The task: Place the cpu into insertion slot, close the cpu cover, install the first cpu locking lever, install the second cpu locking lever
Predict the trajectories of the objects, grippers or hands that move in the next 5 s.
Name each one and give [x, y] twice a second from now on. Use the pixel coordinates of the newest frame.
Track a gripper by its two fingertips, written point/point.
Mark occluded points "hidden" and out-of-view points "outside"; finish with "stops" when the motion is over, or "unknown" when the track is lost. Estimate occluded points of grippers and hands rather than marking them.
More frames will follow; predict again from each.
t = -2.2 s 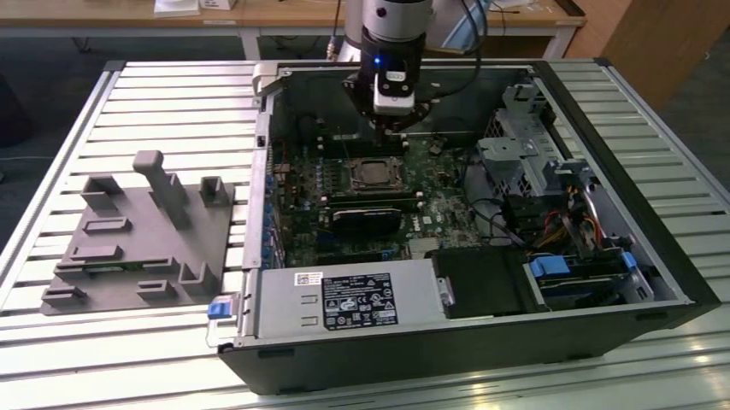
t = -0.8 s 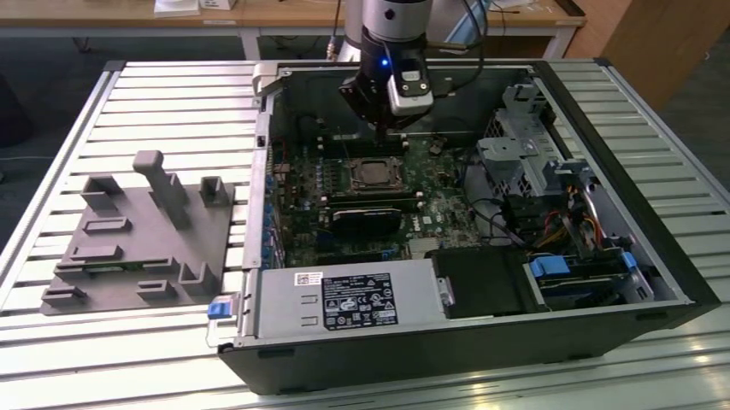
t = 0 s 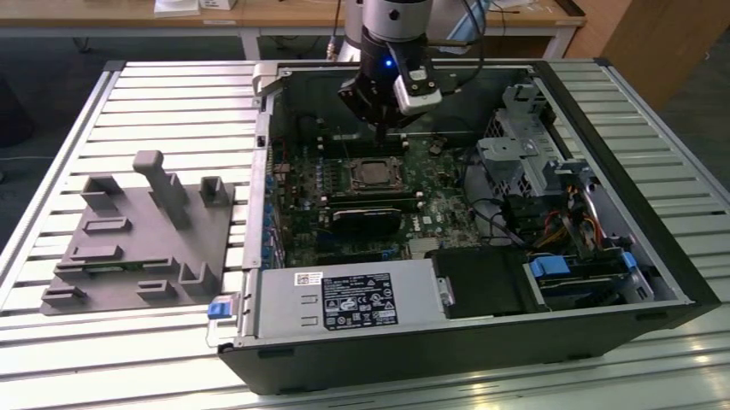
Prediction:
gripper: [380, 148]/[379, 148] [380, 148]/[379, 148] [379, 148]/[379, 148] [379, 149]/[379, 149] [376, 149]/[375, 149] [369, 150]/[369, 150] [365, 150]/[365, 150] [363, 150]/[363, 150] [357, 151]/[357, 151] [352, 151]/[352, 151] [347, 152]/[347, 152]

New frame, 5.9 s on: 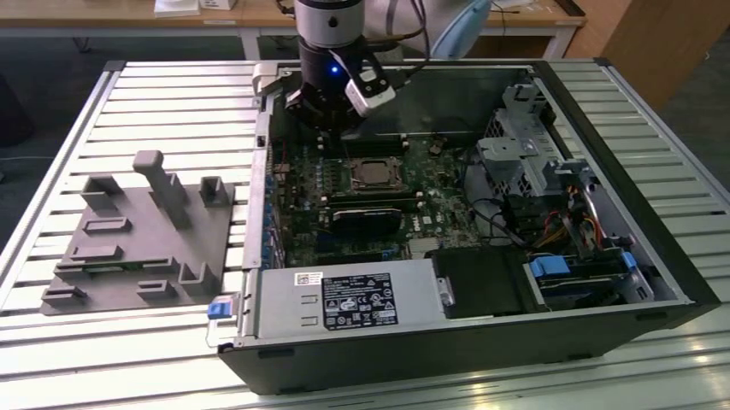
metal cpu locking lever: [346, 147] [346, 147] [346, 147] [346, 147] [346, 147] [351, 146] [355, 145] [360, 146] stops
gripper: [336, 153]/[336, 153] [335, 150]/[334, 150] [334, 147]/[333, 147] [333, 144]/[332, 144] [333, 142]/[332, 142] [337, 142]/[337, 142] [350, 141]/[350, 141] [361, 141]/[360, 141] stops

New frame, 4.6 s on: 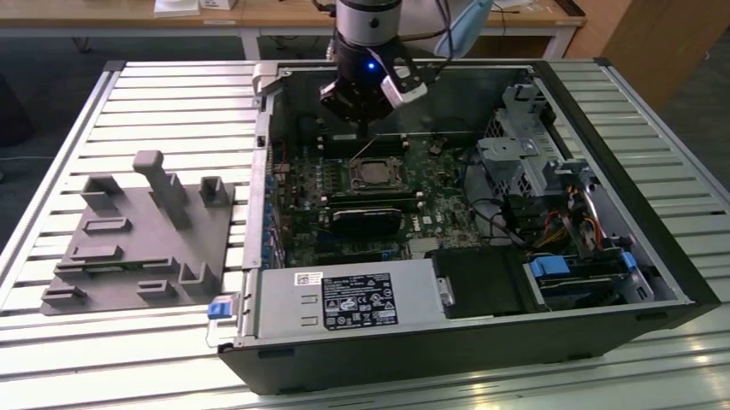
gripper: [361, 141]/[361, 141] [365, 143]/[365, 143] [367, 144]/[366, 144] [370, 145]/[370, 145] [373, 146]/[373, 146] [377, 149]/[377, 149] [380, 152]/[379, 152] [381, 155]/[380, 155] stops

